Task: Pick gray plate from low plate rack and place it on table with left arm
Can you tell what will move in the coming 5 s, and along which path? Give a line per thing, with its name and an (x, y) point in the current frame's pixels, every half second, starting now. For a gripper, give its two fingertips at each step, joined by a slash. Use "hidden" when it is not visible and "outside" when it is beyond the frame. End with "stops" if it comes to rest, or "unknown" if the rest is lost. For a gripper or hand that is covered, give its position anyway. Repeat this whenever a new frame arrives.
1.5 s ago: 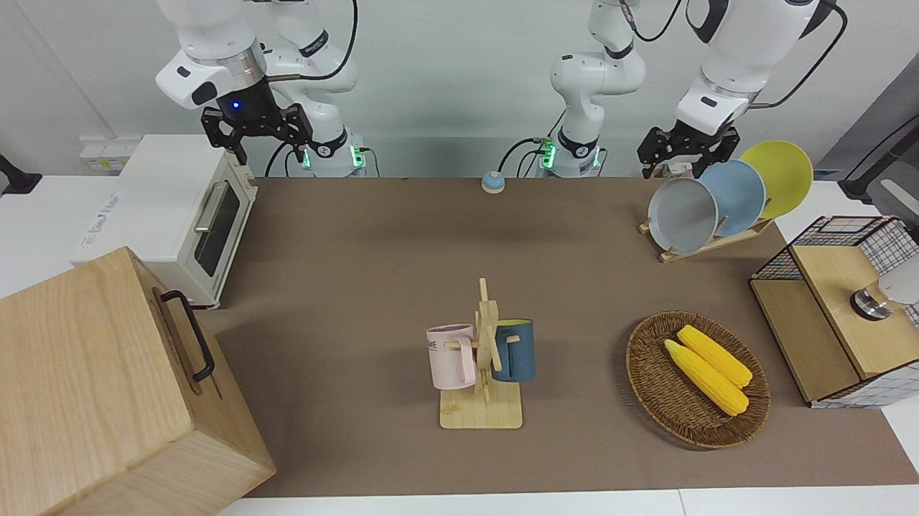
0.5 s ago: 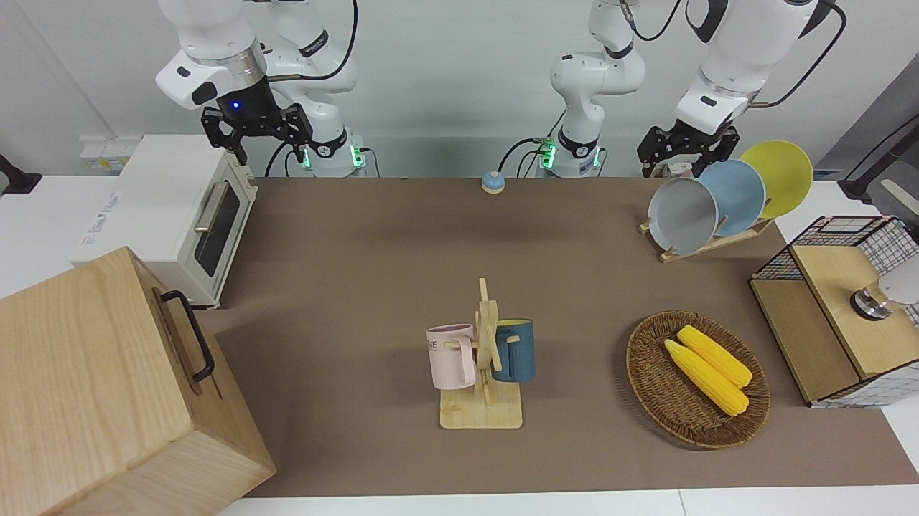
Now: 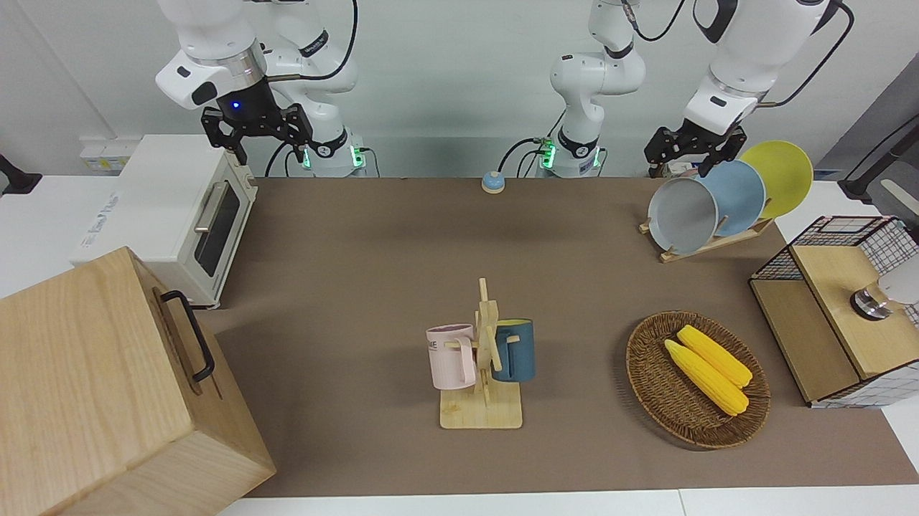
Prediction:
gray plate: (682, 216) (682, 216) (682, 216) (682, 216) (682, 216) (682, 216) (682, 216) (682, 216) (682, 215) (683, 211) (690, 193)
robot's left gripper: (655, 175)/(701, 174) (702, 169)/(747, 169) (727, 163)/(770, 163) (717, 166)/(759, 166) (702, 177)/(741, 178) (694, 188)/(731, 188) (683, 200)/(719, 200) (680, 205)/(709, 204) (691, 206)/(695, 206) (691, 205)/(695, 205) (701, 186)/(705, 186)

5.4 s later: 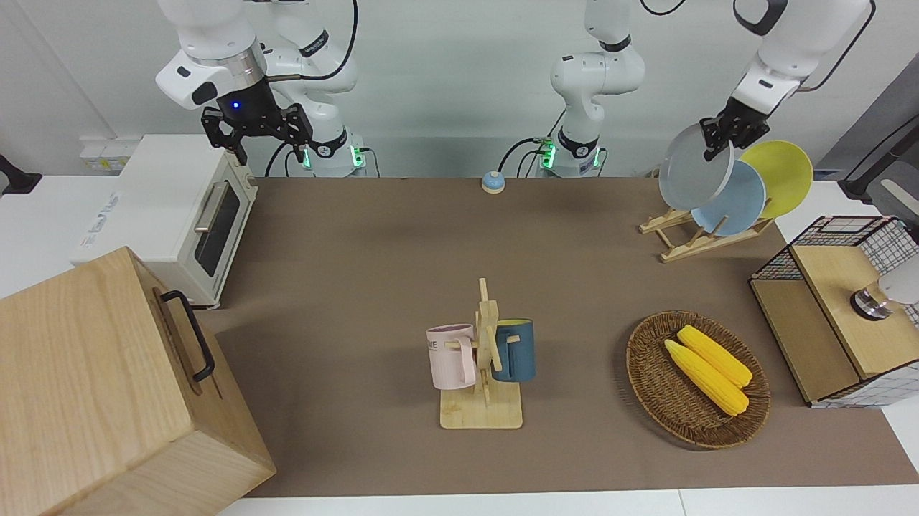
gray plate: (696, 166) (672, 147) (633, 155) (606, 172) (590, 194) (577, 210) (573, 218) (572, 221) (572, 225) (572, 232) (572, 234)
robot's left gripper: (707, 158)/(711, 158) (683, 138)/(686, 138) (647, 150)/(649, 151) (621, 169)/(623, 170) (603, 192)/(606, 193) (590, 208)/(592, 209) (587, 217)/(589, 218) (585, 218)/(590, 220) (581, 215)/(603, 225) (589, 217)/(613, 228) (605, 213)/(633, 223)

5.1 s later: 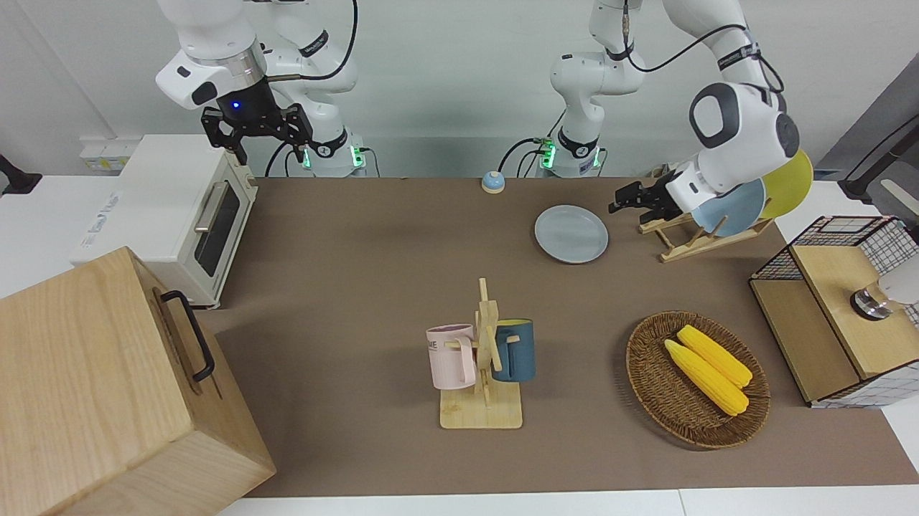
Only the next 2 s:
robot's left gripper: (612, 209)/(641, 219) (649, 187)/(686, 193) (677, 162)/(719, 163) (673, 160)/(717, 160) (658, 171)/(702, 173)

